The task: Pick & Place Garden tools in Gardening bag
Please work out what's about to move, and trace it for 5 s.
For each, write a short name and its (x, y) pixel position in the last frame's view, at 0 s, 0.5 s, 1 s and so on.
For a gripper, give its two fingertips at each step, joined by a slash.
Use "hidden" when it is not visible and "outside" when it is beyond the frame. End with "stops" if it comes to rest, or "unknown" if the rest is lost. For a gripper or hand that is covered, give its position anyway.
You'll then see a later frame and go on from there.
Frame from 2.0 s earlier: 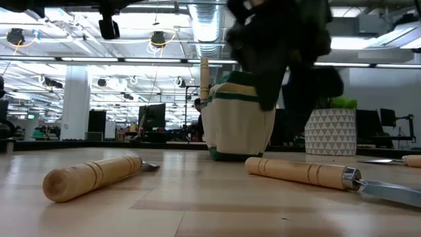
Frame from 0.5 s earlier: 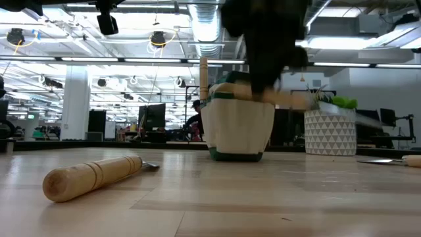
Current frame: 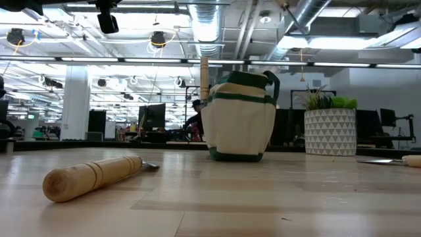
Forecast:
wooden-handled garden trowel: (289, 13) (300, 23) (296, 52) (284, 62) (275, 67) (269, 75) (276, 94) (280, 99) stops
robot's left gripper: outside outside (143, 1)/outside (143, 0)/outside outside outside (145, 1)/outside (160, 8)/outside (149, 23)/(149, 1) (95, 9)/outside (103, 55)/(111, 49)
robot's right gripper: outside (291, 1)/(291, 4) (293, 31)/(293, 34) (280, 34)/(280, 38) (273, 32)/(273, 35) (264, 47)/(264, 50) (262, 65)/(261, 69) (254, 54)/(253, 70) (261, 47)/(259, 64) (302, 27)/(294, 48) (334, 13)/(326, 35)

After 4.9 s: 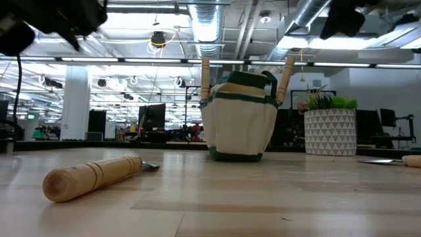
wooden-handled narrow garden tool: (99, 176) (99, 176) (99, 176) (99, 176) (103, 177) (114, 177) (104, 176) (79, 172) (58, 157) (88, 108) (158, 37)
robot's left gripper: (85, 41)/(96, 33) (135, 114)/(139, 111) (150, 105)/(158, 99) (106, 116)/(146, 88) (116, 133)/(152, 112) (123, 155)/(168, 133) (126, 173)/(161, 158) (90, 177)/(112, 173) (70, 153)/(77, 154) (84, 131)/(86, 130) (173, 17)/(173, 16)
robot's right gripper: (329, 16)/(322, 37) (345, 10)/(334, 34) (349, 13)/(337, 35) (348, 13)/(337, 36) (346, 14)/(336, 37) (351, 18)/(341, 40) (356, 15)/(344, 38) (356, 14)/(343, 37) (354, 14)/(341, 37) (353, 13)/(340, 36) (339, 7)/(330, 30)

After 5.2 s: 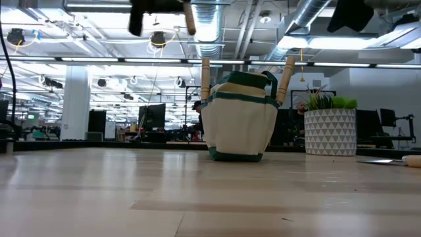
wooden-handled narrow garden tool: (187, 9) (198, 34) (210, 59) (211, 55) (211, 55) (210, 56) (208, 53) (208, 53) (211, 53) (216, 51) (218, 51)
garden tool with pale wooden handle: (205, 98) (205, 98) (205, 99) (206, 100) (208, 100) (209, 101) (206, 111) stops
robot's left gripper: (189, 3)/(190, 3) (202, 21)/(202, 20) (212, 58)/(212, 57) (213, 49)/(213, 48) (213, 55)/(213, 54) (213, 56)/(213, 55) (210, 53)/(210, 52) (210, 53)/(210, 53) (211, 50)/(211, 50) (220, 50)/(220, 49) (220, 50)/(220, 49)
robot's right gripper: (337, 5)/(328, 29) outside/(318, 18) outside/(312, 14) outside/(310, 17) outside/(309, 15) outside/(309, 15) outside/(309, 16) outside/(308, 16) outside/(305, 14) stops

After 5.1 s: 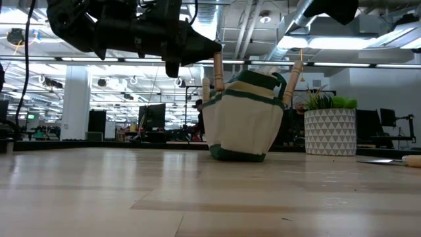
robot's left gripper: (220, 50)/(220, 50) (223, 50)/(223, 50) (223, 50)/(223, 50) (223, 49)/(223, 49) (223, 46)/(224, 46) (223, 47)/(223, 46) (223, 47)/(223, 46) (223, 47)/(223, 46) (226, 58)/(227, 57) (224, 51)/(224, 51) (225, 56)/(225, 55)
robot's right gripper: outside/(304, 14) outside/(304, 14) outside/(305, 14) (286, 16)/(293, 36) (244, 62)/(258, 77) (242, 82)/(255, 93) (247, 87)/(248, 87) (246, 87)/(246, 87) stops

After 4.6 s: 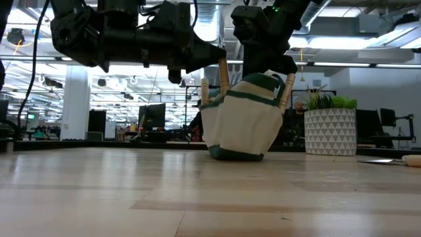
wooden-handled narrow garden tool: (222, 57) (222, 57) (222, 57) (222, 69) (221, 91) stops
garden tool with pale wooden handle: (207, 112) (207, 112) (207, 112) (205, 112) (199, 111) stops
robot's left gripper: (225, 55)/(225, 55) (225, 56)/(225, 55) (225, 56)/(225, 55) (225, 68)/(225, 68) (224, 91)/(224, 91) (222, 98)/(224, 96) (212, 86)/(217, 79) (197, 54)/(201, 43) (170, 58)/(171, 56) (181, 96)/(181, 96) (191, 104)/(191, 104)
robot's right gripper: (244, 85)/(244, 85) (244, 84)/(244, 84) (244, 84)/(244, 84) (244, 84)/(244, 84) (239, 82)/(239, 82) (237, 81)/(237, 81) (235, 78)/(235, 78) (254, 36)/(254, 36) (302, 86)/(302, 86) (296, 94)/(296, 94) (296, 94)/(296, 94)

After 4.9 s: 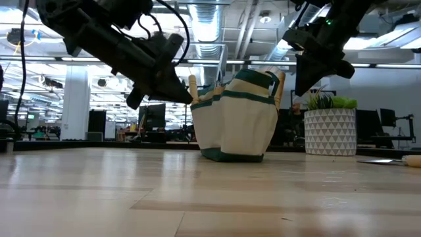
wooden-handled garden trowel: (276, 109) (276, 109) (276, 109) (276, 109) (276, 109) (272, 106) (254, 100) (244, 98) (246, 99) stops
wooden-handled narrow garden tool: (218, 93) (218, 93) (218, 93) (218, 93) (218, 93) (217, 93) (198, 93) (187, 94) stops
cream and green gardening bag: (236, 116) (237, 116) (237, 116) (237, 116) (237, 116) (236, 116) (221, 115) (211, 115) stops
robot's left gripper: (191, 101)/(191, 101) (193, 112)/(193, 112) (194, 115)/(194, 115) (183, 72)/(183, 72) (174, 28)/(174, 27) (169, 19)/(169, 19) (169, 20)/(169, 19) (169, 19)/(169, 19) (169, 16)/(169, 16) (164, 11)/(165, 11) (163, 4)/(163, 3)
robot's right gripper: (296, 94)/(296, 94) (307, 95)/(307, 95) (376, 109)/(383, 109) (402, 140)/(414, 140) (324, 114)/(330, 119) (280, 102)/(280, 103) (261, 113)/(261, 113) (279, 98)/(279, 98) (381, 78)/(366, 80) outside/(415, 113) outside

